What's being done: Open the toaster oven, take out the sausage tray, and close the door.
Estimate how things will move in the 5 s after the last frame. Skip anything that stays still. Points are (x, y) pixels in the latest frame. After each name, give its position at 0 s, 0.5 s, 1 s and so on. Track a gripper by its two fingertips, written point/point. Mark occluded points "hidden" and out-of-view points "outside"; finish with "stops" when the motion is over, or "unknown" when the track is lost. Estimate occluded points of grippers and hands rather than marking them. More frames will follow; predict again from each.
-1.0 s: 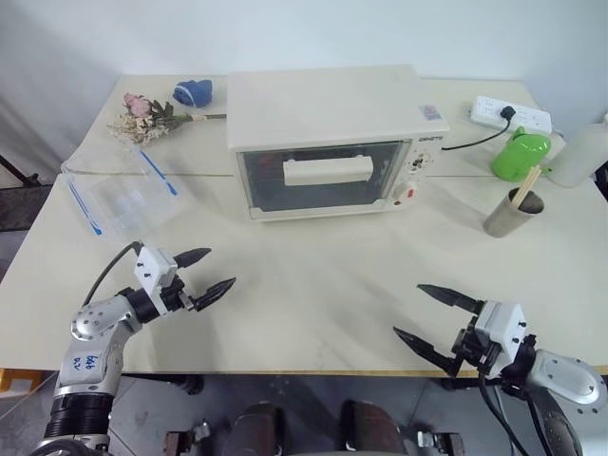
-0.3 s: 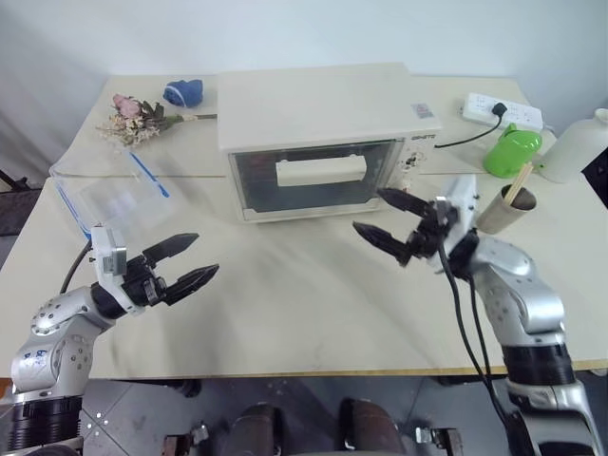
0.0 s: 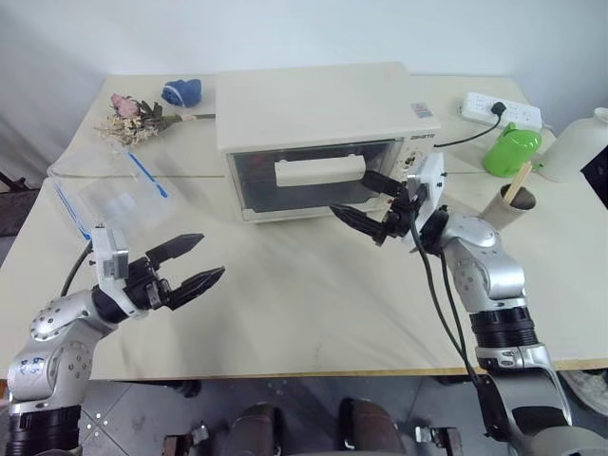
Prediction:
glass toaster oven door: (313, 179) (322, 216) (321, 223) (320, 246) (313, 254) (308, 257) (305, 256) (301, 254) (299, 252) (304, 252) (308, 249)
metal baking tray: (304, 158) (304, 158) (306, 158) (312, 157) (306, 158) (297, 159) (295, 165) (294, 174) (295, 192) (320, 237) (304, 229)
red sausage: (259, 158) (263, 155) (265, 155) (271, 154) (264, 155) (256, 156) (255, 162) (255, 170) (257, 185) (282, 231) (263, 219)
red sausage: hidden (302, 148) (304, 148) (310, 147) (304, 148) (297, 149) (297, 154) (300, 161) (307, 177) (328, 219) (307, 204)
left gripper: (204, 235)/(225, 268) (202, 217)/(221, 239) (250, 204)/(251, 208) (271, 236)/(272, 241) (261, 253)/(267, 262) (218, 235)/(245, 257) (218, 215)/(248, 240) (228, 191)/(255, 216) (236, 172)/(261, 198) (222, 191)/(243, 205) (243, 216)/(243, 220)
right gripper: (355, 176)/(330, 205) (346, 223)/(333, 271) (354, 234)/(340, 283) (387, 249)/(367, 292) (359, 178)/(337, 225) (325, 163)/(321, 177) (312, 176)/(312, 182) (307, 189)/(308, 194) (308, 210)/(309, 216) (333, 255)/(337, 263) (319, 245)/(320, 250)

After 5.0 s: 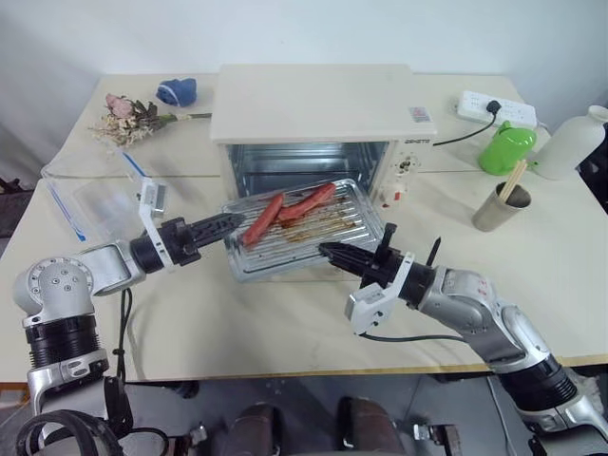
glass toaster oven door: (308, 249) (305, 249) (302, 250) (305, 249) (304, 250) (307, 226) (309, 186) (320, 177) (323, 177) (345, 178) (339, 178)
metal baking tray: (304, 229) (295, 238) (280, 250) (219, 271) (169, 291) (145, 288) (141, 282) (227, 293) (294, 286) (337, 282) (337, 278)
red sausage: (263, 219) (255, 230) (246, 244) (221, 263) (189, 271) (162, 271) (150, 272) (237, 281) (298, 280) (346, 283) (362, 287)
red sausage: (307, 204) (298, 211) (284, 222) (244, 241) (207, 250) (179, 246) (172, 241) (258, 261) (333, 275) (378, 291) (376, 288)
left gripper: (243, 216)/(243, 220) (246, 220)/(245, 224) (237, 234)/(236, 238) (176, 268)/(177, 274) (127, 312)/(131, 316) (105, 318)/(110, 321) (100, 313)/(105, 316) (185, 300)/(188, 304) (253, 272)/(252, 276) (303, 256)/(301, 259) (307, 251)/(305, 255)
right gripper: (319, 245)/(320, 250) (318, 249)/(319, 258) (323, 252)/(321, 273) (367, 238)/(359, 272) (389, 257)/(387, 267) (386, 241)/(385, 246) (383, 198)/(381, 208) (411, 239)/(402, 283) (442, 278)/(425, 324) (463, 298)/(439, 347) (460, 296)/(435, 346)

